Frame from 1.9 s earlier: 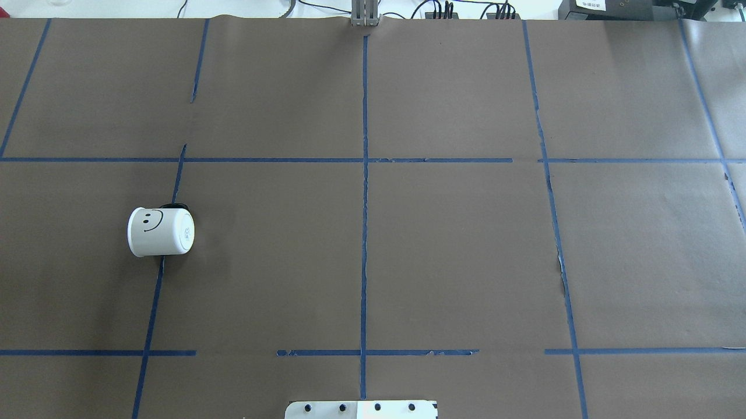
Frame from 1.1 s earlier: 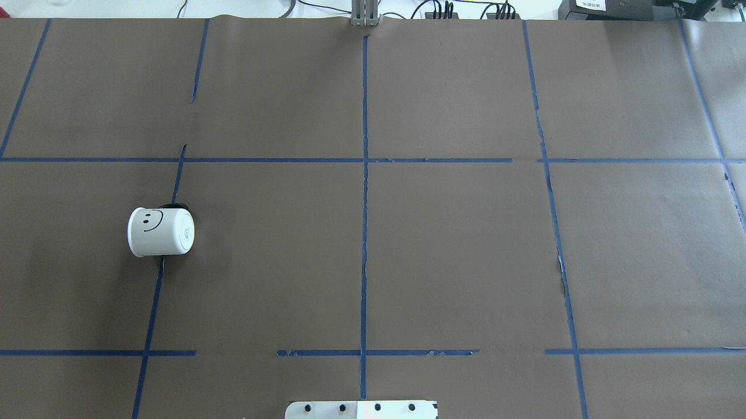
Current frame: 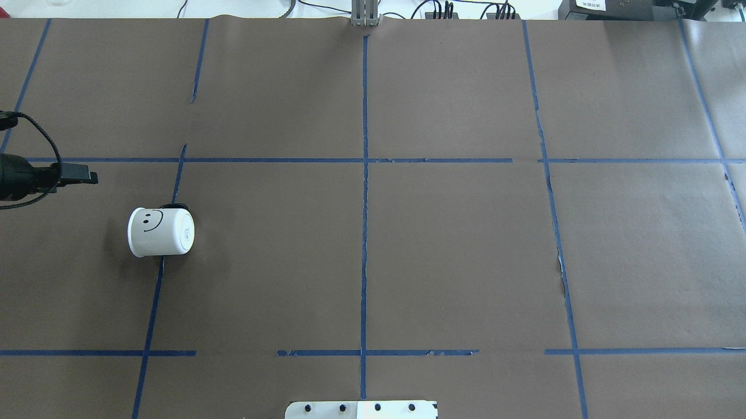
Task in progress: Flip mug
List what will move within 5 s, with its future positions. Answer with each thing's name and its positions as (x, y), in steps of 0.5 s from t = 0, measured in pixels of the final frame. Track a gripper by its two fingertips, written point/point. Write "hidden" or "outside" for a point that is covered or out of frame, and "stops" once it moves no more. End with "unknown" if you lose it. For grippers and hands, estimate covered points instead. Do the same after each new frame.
white smiley mug: (161, 232) (161, 232) (161, 232) (161, 232) (163, 233) (186, 225) (216, 213) (236, 214) (272, 205) (306, 201) (335, 208)
robot's left gripper: (52, 187)/(92, 179) (109, 201)/(140, 187) (116, 218)/(133, 205) (137, 226)/(146, 217) (154, 228)/(158, 222) (188, 217)/(189, 216) (220, 205)/(220, 204) (247, 204)/(248, 203) (288, 194)/(289, 193) (335, 182)/(337, 181) (365, 200)/(367, 199)

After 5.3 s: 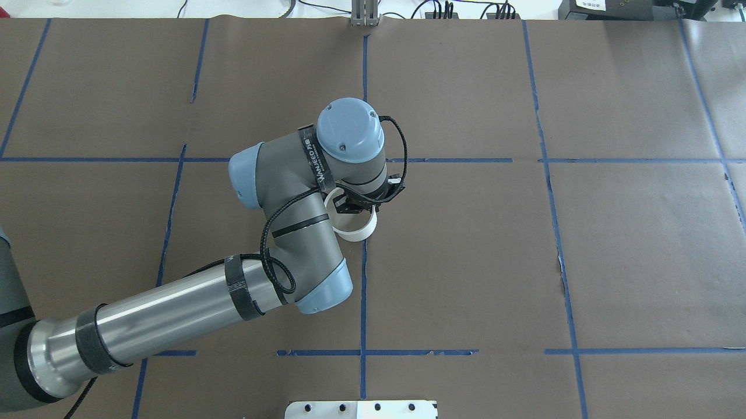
robot's left gripper: (369, 209)/(373, 208) (365, 212)/(392, 202) (310, 175)/(357, 162) (131, 123)/(179, 129) outside outside outside outside stops

